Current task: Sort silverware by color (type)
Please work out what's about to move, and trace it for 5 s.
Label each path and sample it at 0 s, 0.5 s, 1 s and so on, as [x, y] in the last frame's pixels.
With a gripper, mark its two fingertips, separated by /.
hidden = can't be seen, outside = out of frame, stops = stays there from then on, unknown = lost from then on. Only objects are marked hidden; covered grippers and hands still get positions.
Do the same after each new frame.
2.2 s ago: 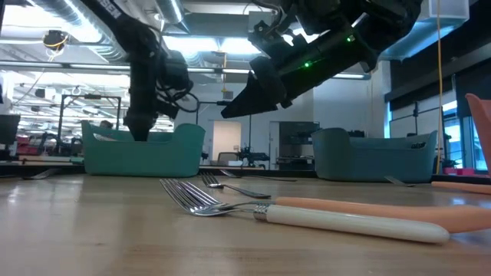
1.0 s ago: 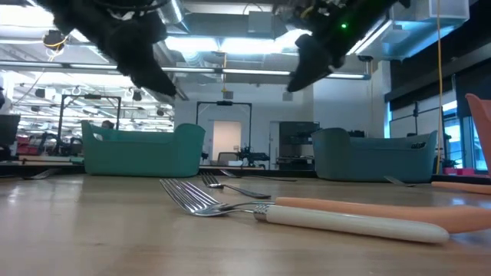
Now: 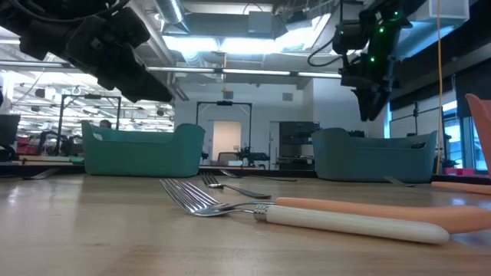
white-handled fork: [308, 215] [308, 215] [308, 215] [308, 215] [308, 215] [308, 215] [308, 215] [308, 215] [308, 215] [327, 223] [318, 219]
robot's left gripper: [172, 98]/[168, 93] [172, 99]/[168, 93] [174, 89]/[169, 83] [182, 69]/[178, 61] [180, 74]/[175, 66] [165, 76]/[156, 68] [163, 102]/[153, 97] [145, 95]/[131, 85] [117, 60]/[96, 43] stops
robot's right gripper: [364, 120]/[370, 120] [363, 122]/[370, 121] [358, 120]/[365, 120] [361, 124]/[368, 123] [335, 97]/[339, 98] [298, 79]/[298, 85] [300, 93]/[291, 106] [318, 73]/[293, 102] [318, 186]/[297, 191] [318, 225]/[299, 220] [323, 227]/[305, 222]

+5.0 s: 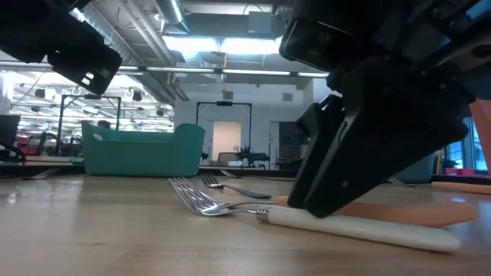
white-handled fork: [318, 219] [323, 220] [327, 222] [290, 219] [306, 137] [330, 65] [353, 65] [357, 120] [362, 143] [364, 143] hidden
robot's left gripper: [117, 58]/[96, 40] [116, 58]/[95, 40] [115, 58]/[94, 40] [115, 58]/[94, 40] [115, 58]/[94, 40] [114, 57]/[92, 39] [114, 58]/[93, 39] [118, 60]/[99, 42] [129, 64]/[112, 47] [141, 63]/[127, 48] [146, 74]/[122, 54]
robot's right gripper: [323, 227]/[305, 222] [297, 155]/[293, 161] [321, 239]/[317, 231] [317, 234]/[316, 234] [311, 140]/[309, 142] [339, 68]/[339, 68] [354, 70]/[354, 69] [358, 121]/[359, 120] [364, 145]/[365, 144] [360, 138]/[365, 135] [331, 80]/[337, 81]

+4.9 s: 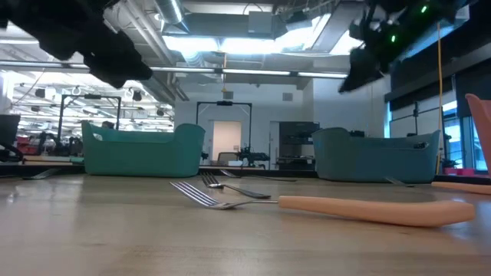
robot's left gripper: [151, 74]/[128, 53] [85, 70]/[61, 39] outside outside outside outside outside outside outside outside outside
robot's right gripper: [339, 91]/[346, 91] [314, 50]/[314, 56] [312, 85]/[308, 86] [312, 95]/[309, 96] [311, 94]/[309, 95] [311, 93]/[309, 96] [311, 93]/[309, 96] [311, 93]/[309, 96] [312, 93]/[309, 96] [309, 89]/[307, 93] [309, 89]/[307, 93]

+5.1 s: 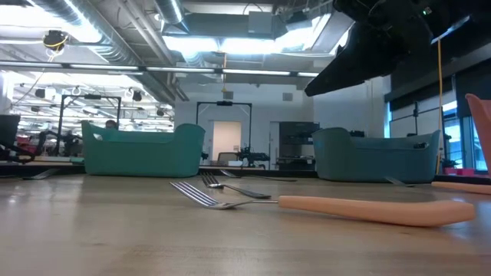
white-handled fork: hidden hidden hidden hidden [137, 35] [141, 36] [162, 40] [207, 54] [275, 76] [343, 99] hidden
robot's left gripper: outside outside outside [73, 64]/[71, 61] [143, 30]/[143, 28] [151, 15]/[150, 12] [151, 19]/[150, 14] [126, 45]/[116, 35] [120, 86]/[109, 84] stops
robot's right gripper: [309, 89]/[307, 93] [309, 89]/[307, 93] [308, 88]/[307, 93] [268, 58]/[269, 69] outside/[189, 14] outside outside [209, 6]/[209, 6] [300, 35]/[300, 35] [332, 94]/[332, 94] [352, 128]/[352, 128]

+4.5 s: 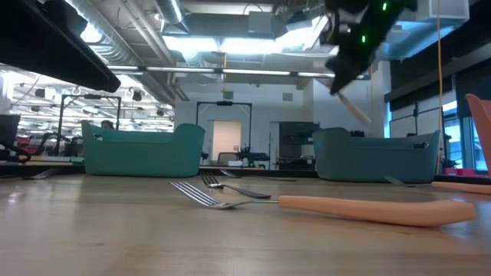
robot's left gripper: [120, 87]/[108, 85] [121, 86]/[109, 84] [126, 85]/[116, 83] [112, 83]/[98, 78] [67, 93]/[54, 86] [49, 118]/[36, 114] [47, 75]/[28, 66] [73, 169]/[67, 168] [139, 84]/[139, 78] [134, 80]/[139, 80] [131, 98]/[137, 99]
robot's right gripper: [332, 94]/[332, 94] [352, 128]/[352, 128] [353, 130]/[358, 128] [305, 79]/[312, 81] [259, 82]/[267, 87] [220, 127]/[231, 133] [215, 141]/[229, 144] [233, 171]/[246, 169] [267, 151]/[276, 144] [281, 164]/[287, 160] [246, 134]/[256, 136]

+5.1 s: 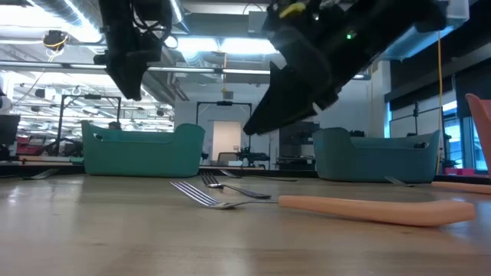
all-metal fork: [235, 187] [235, 187] [235, 187] [235, 187] [235, 187] [235, 187] [235, 187] [237, 187] [247, 173] [299, 107] [399, 35]
robot's left gripper: [130, 98]/[136, 99] [129, 101]/[135, 102] [130, 102]/[136, 102] [148, 66]/[152, 63] [157, 69]/[155, 60] [159, 92]/[160, 86] [158, 92]/[156, 85] stops
robot's right gripper: [248, 130]/[257, 131] [214, 94]/[227, 98] [203, 84]/[217, 87] [228, 90]/[240, 90] [236, 82]/[247, 88] [226, 123]/[241, 129] [218, 156]/[234, 160] [224, 190]/[237, 191] [233, 189]/[234, 189] [271, 113]/[271, 113] [424, 12]/[424, 13]

